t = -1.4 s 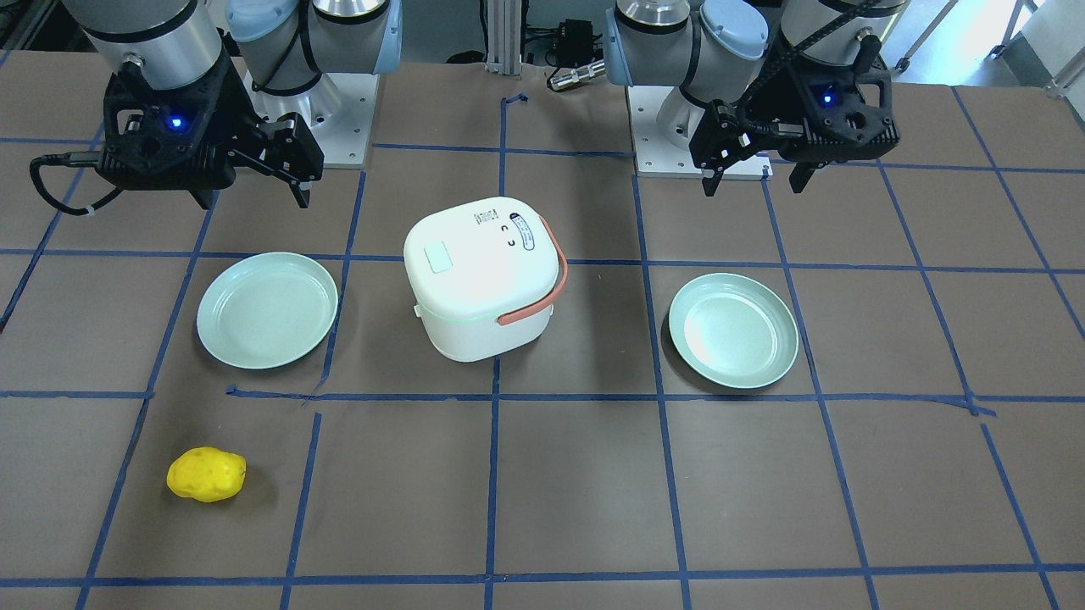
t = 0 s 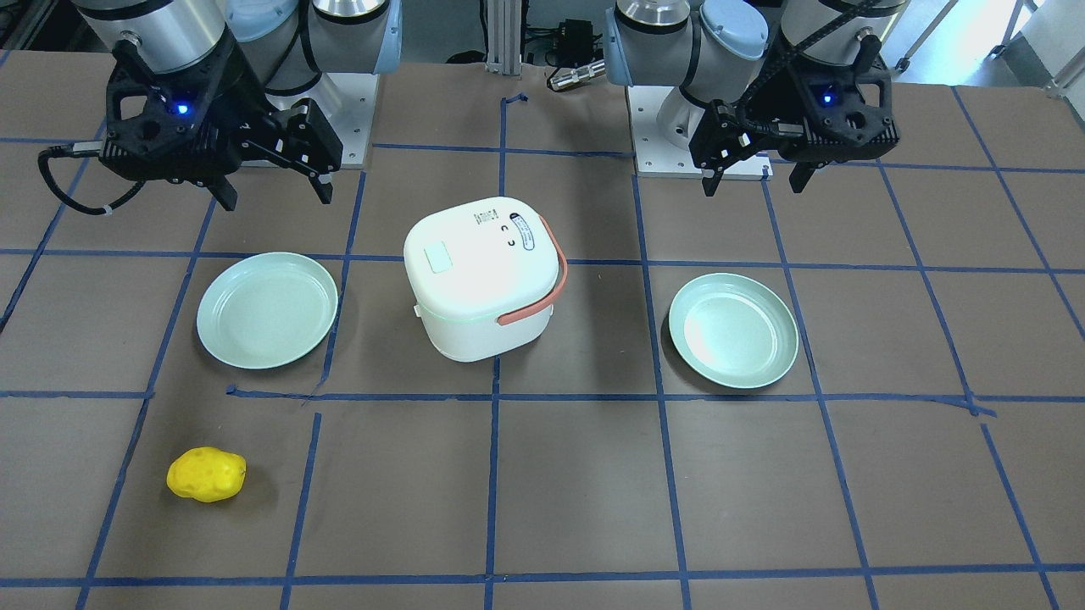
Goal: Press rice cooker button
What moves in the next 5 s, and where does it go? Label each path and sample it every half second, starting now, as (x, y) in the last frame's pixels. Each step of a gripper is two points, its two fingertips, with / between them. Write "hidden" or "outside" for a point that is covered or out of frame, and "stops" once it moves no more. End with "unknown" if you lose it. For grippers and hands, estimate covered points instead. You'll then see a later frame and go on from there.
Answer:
robot's right gripper: (320, 198)/(231, 202) (321, 201)/(234, 205) (341, 209)/(263, 209) (365, 218)/(336, 219) (389, 230)/(387, 231) (411, 243)/(410, 244) (424, 251)/(424, 251) stops

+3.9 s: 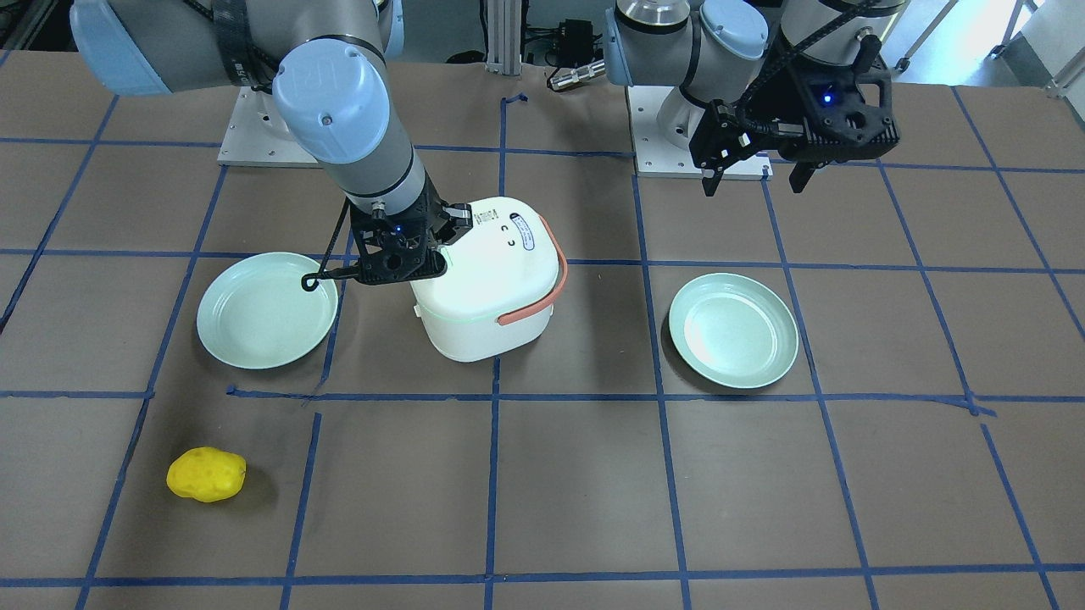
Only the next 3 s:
white rice cooker lid: (481, 252) (482, 252) (483, 251) (487, 246) (516, 214) (541, 186) (541, 186)
robot's right gripper: (429, 254)/(429, 254) (430, 254)/(430, 254) (430, 256)/(430, 256) (430, 254)/(430, 254) (415, 239)/(397, 239) (365, 242)/(291, 240) (297, 253)/(205, 246)

